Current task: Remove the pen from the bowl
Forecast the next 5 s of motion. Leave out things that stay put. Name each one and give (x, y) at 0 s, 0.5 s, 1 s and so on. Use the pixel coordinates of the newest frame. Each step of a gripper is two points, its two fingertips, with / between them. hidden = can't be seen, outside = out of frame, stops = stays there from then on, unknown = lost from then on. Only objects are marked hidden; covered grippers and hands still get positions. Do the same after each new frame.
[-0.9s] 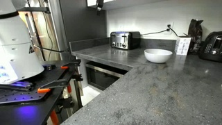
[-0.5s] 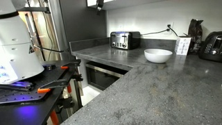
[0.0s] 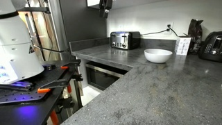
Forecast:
gripper: (106, 18)/(101, 17) (138, 28)/(128, 28) (149, 39)/(138, 38) (158, 45)/(145, 43) (160, 51)/(149, 49) (160, 56)/(150, 53) (157, 60)/(150, 58) (156, 58)/(154, 58) (158, 54)/(156, 53) (160, 47)/(158, 47) (166, 49)/(164, 48)

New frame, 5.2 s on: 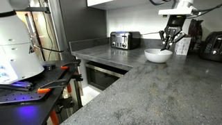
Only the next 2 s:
black and gray marker pen: (165, 49) (160, 48) (154, 48) (144, 60) (135, 69)
gripper: (167, 49)/(165, 49) (162, 49)/(159, 49) (158, 49)/(155, 49) (143, 63)/(141, 62) (142, 65)/(136, 61)

